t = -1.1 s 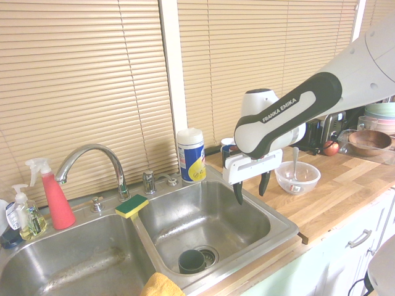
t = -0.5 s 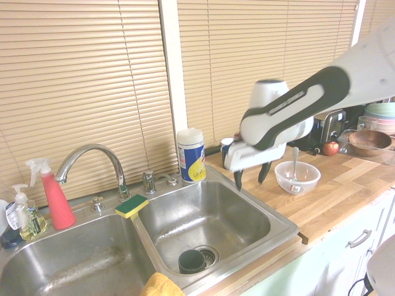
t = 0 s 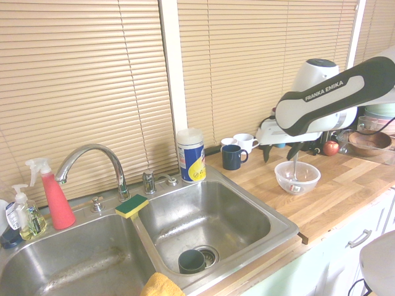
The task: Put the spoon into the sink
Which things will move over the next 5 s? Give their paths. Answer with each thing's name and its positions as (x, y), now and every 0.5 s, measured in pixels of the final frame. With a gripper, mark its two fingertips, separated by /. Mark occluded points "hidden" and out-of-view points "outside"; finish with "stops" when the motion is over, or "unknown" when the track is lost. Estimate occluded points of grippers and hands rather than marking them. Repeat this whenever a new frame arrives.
metal spoon: (295, 168) (295, 168) (295, 168) (295, 168) (295, 169) (294, 169) (293, 167) (287, 159) (259, 160) (246, 189) (233, 218)
robot gripper: (266, 163)/(288, 160) (278, 163)/(301, 163) (279, 169)/(300, 169) (285, 172)/(299, 173) (290, 175)/(296, 175) (291, 175)/(295, 174) (291, 172)/(294, 171) (285, 160)/(288, 159) (257, 159)/(261, 157) (243, 188)/(247, 187) (230, 218)/(234, 216)

